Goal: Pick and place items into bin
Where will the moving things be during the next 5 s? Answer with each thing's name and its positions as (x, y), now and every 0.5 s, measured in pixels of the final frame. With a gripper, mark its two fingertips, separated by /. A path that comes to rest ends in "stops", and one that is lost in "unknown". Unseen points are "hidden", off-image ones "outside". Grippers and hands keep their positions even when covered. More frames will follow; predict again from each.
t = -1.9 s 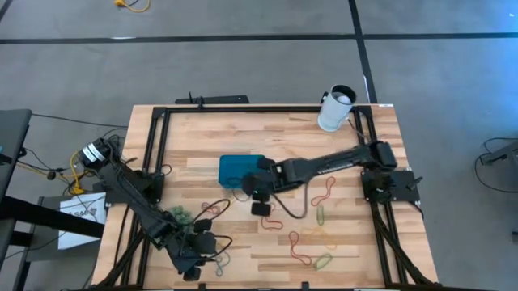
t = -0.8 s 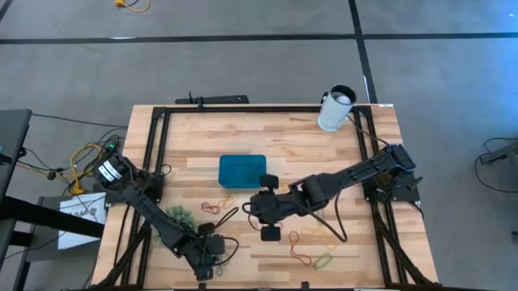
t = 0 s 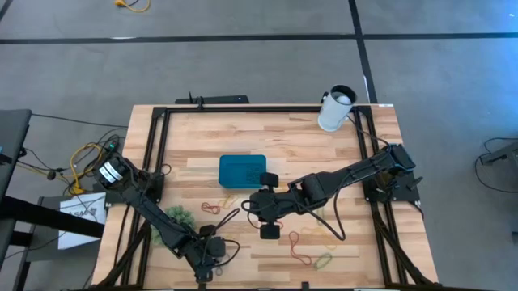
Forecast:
blue-gray rubber band: (222, 264) hidden hidden hidden hidden hidden hidden hidden (253, 173) stops
robot's left gripper: (219, 256)/(219, 262) (220, 260)/(220, 260) (224, 217)/(224, 217) (251, 169)/(251, 169) (251, 157)/(251, 157) (259, 168)/(259, 168) (260, 167)/(260, 169) (253, 168)/(253, 173) (239, 153)/(238, 159) (237, 157)/(235, 163) (215, 133)/(217, 138)
robot's right gripper: (252, 212)/(252, 205) (252, 212)/(252, 205) (262, 209)/(262, 202) (293, 199)/(294, 191) (306, 207)/(308, 200) (309, 206)/(311, 200) (307, 203)/(310, 197) (307, 203)/(310, 197) (325, 178)/(328, 171) (323, 183)/(325, 177) (312, 169)/(312, 164)

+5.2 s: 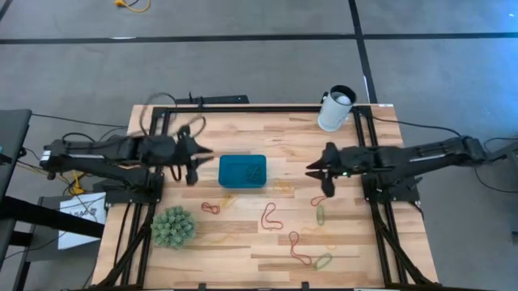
yellow rubber band: (283, 187) (283, 187) (283, 187) (283, 187) (258, 178) (237, 167) (242, 176) stops
robot's left gripper: (214, 150)/(215, 156) (222, 163)/(223, 168) (221, 164)/(222, 169) (221, 164)/(222, 169) (221, 164)/(222, 169) (221, 164)/(222, 169) (221, 164)/(222, 169) (221, 165)/(222, 170) (220, 166)/(221, 171) (223, 177)/(224, 181) (231, 195)/(234, 198)
robot's right gripper: (305, 174)/(306, 169) (288, 187)/(289, 182) (284, 191)/(284, 186) (283, 192)/(284, 190) (262, 179)/(262, 179) (240, 168)/(240, 168) (245, 175)/(245, 175) (242, 176)/(242, 171) (245, 186)/(244, 180) (247, 212)/(245, 206) (275, 190)/(273, 184)

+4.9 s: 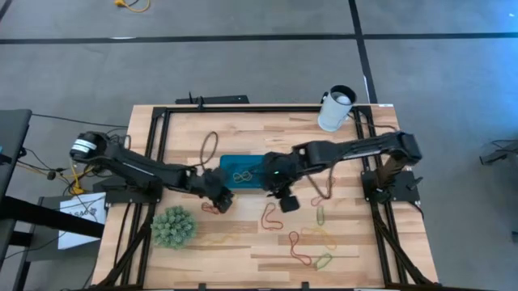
robot's left gripper: (231, 192)/(234, 196) (226, 199)/(229, 202) (222, 197)/(225, 200) (224, 199)/(227, 202) (224, 199)/(227, 202) (224, 200)/(225, 201) (243, 202)/(243, 202) (240, 165)/(240, 165) (243, 172)/(243, 172) (241, 171)/(243, 174) (244, 180)/(245, 183)
robot's right gripper: (268, 195)/(266, 189) (296, 166)/(294, 160) (297, 176)/(296, 170) (291, 182)/(291, 176) (290, 174)/(290, 168) stops

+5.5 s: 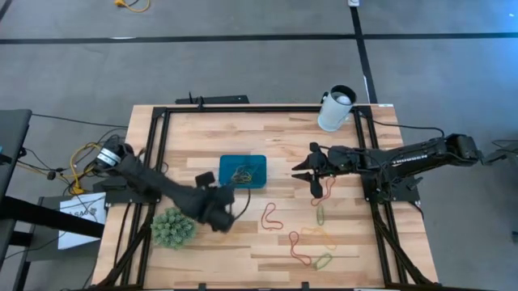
robot's left gripper: (221, 194)/(222, 198) (228, 223)/(229, 227) (230, 231)/(230, 235) (228, 233)/(228, 237) (224, 233)/(224, 237) (224, 234)/(224, 238) (226, 235)/(227, 239) (226, 237)/(226, 241) (224, 236)/(225, 239) (226, 236)/(226, 236) (224, 241)/(224, 242)
robot's right gripper: (292, 175)/(292, 170) (291, 173)/(291, 168) (291, 174)/(291, 168) (292, 179)/(292, 173) (293, 182)/(293, 177) stops

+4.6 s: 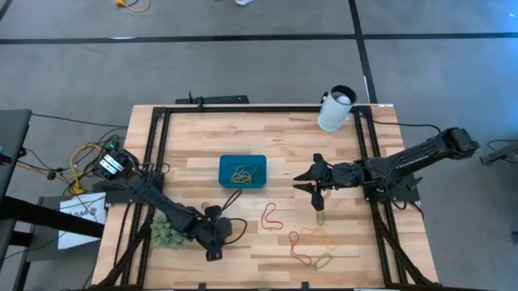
robot's left gripper: (226, 236)/(226, 236) (222, 242)/(222, 243) (220, 241)/(221, 248) (219, 236)/(219, 242) (220, 237)/(220, 238) (226, 228)/(226, 228) (227, 190)/(227, 190) (234, 158)/(234, 158) (233, 157)/(233, 157) (241, 171)/(241, 171) (242, 172)/(243, 177)

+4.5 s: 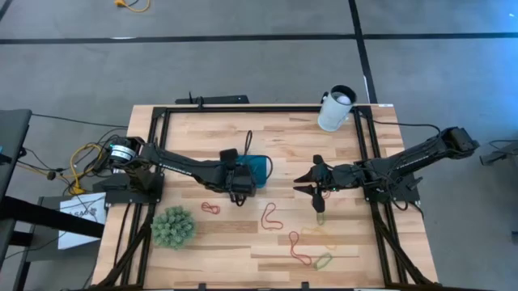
yellow rubber band: (320, 238) (320, 238) (320, 238) (320, 238) (320, 238) (320, 238) (314, 232) (283, 206) (251, 178) (236, 169) (232, 174)
robot's left gripper: (241, 171)/(241, 171) (242, 172)/(243, 177) (235, 154)/(236, 158) (205, 126)/(207, 129) (209, 157)/(211, 160) (218, 168)/(220, 172) (218, 173)/(219, 177) (217, 169)/(218, 173) (214, 164)/(216, 168) (209, 164)/(211, 167) (209, 164)/(211, 167)
robot's right gripper: (293, 188)/(294, 182) (293, 188)/(294, 183) (298, 190)/(299, 184) (311, 212)/(311, 206) (314, 232)/(315, 227) (314, 232)/(314, 226) (313, 233)/(313, 233) (289, 211)/(289, 211) (242, 170)/(242, 170) (239, 172)/(239, 172) (235, 173)/(236, 169)

